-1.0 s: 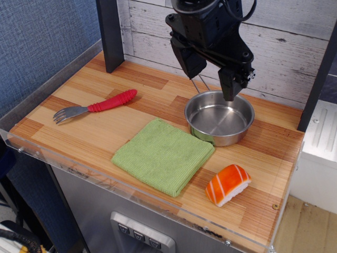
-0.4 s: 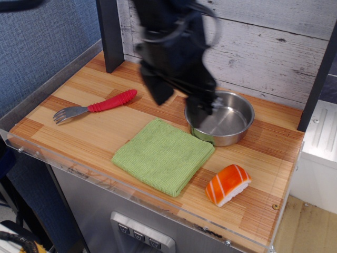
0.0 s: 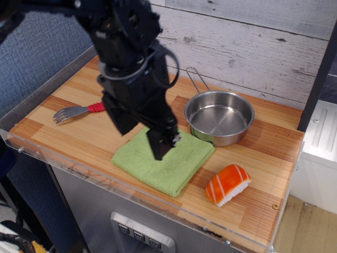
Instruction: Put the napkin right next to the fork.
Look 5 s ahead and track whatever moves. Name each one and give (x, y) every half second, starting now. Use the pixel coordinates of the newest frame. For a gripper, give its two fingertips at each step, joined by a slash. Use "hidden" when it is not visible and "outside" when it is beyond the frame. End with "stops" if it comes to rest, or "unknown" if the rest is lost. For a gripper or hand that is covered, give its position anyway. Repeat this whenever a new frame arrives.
green folded napkin: (163, 157) (163, 157) (163, 157) (163, 155) (160, 148) (144, 128) (133, 109) (124, 92) (121, 87) (120, 90) (120, 92)
red-handled fork: (96, 107) (96, 107) (96, 107) (96, 107) (96, 107) (96, 107) (92, 109) (76, 100) (75, 96) stops
small steel pan: (219, 116) (219, 116) (219, 116) (219, 115) (219, 112) (220, 109) stops
black robot gripper: (125, 133)/(158, 159) (122, 146)/(155, 168) (134, 148)/(166, 167) (137, 155)/(167, 173) (134, 148)/(164, 164) (120, 130)/(149, 143) (110, 112)/(138, 123) (103, 97)/(130, 105) (100, 92)/(127, 99) (95, 90)/(123, 97) (83, 71)/(114, 77)

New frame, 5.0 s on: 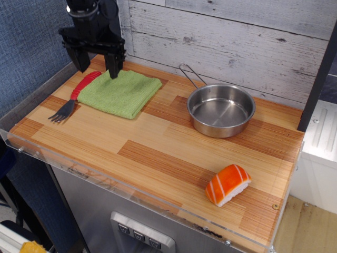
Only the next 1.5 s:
black robot gripper: (83, 71)/(114, 77) (71, 47)/(106, 53) (61, 26)/(97, 31) (61, 26)/(97, 31)

